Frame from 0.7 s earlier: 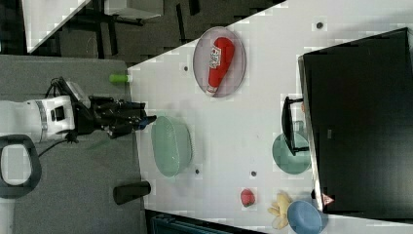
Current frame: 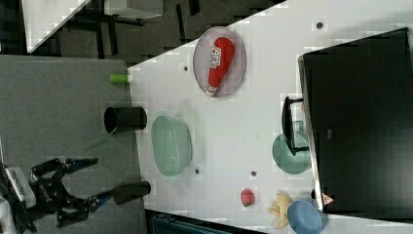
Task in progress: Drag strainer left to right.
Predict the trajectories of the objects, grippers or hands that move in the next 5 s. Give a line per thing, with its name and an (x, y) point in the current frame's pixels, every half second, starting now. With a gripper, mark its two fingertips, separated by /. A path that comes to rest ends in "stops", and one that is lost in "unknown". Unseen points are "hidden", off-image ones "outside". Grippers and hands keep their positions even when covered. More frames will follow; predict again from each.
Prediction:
green oval strainer: (172, 145) (172, 145) (172, 145) (173, 145) (176, 145) (184, 144) (193, 143) (210, 141) (228, 139) (243, 137) (242, 137)
black robot gripper: (98, 161)/(116, 191) (129, 155)/(139, 180) (154, 149)/(158, 171) (167, 141)/(170, 164) (185, 129)/(189, 153) (193, 128)/(196, 153) (201, 127)/(203, 154) (219, 125)/(221, 154) (242, 121)/(243, 153) (259, 119)/(260, 152) (257, 124)/(260, 153)

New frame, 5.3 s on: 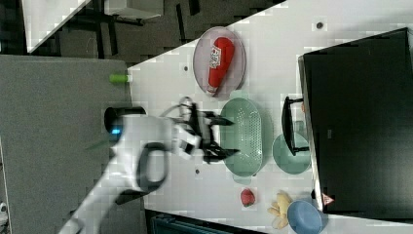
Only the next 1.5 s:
black robot gripper: (234, 123)/(239, 151) (167, 126)/(180, 155) (124, 139)/(141, 167) (144, 137)/(160, 163)

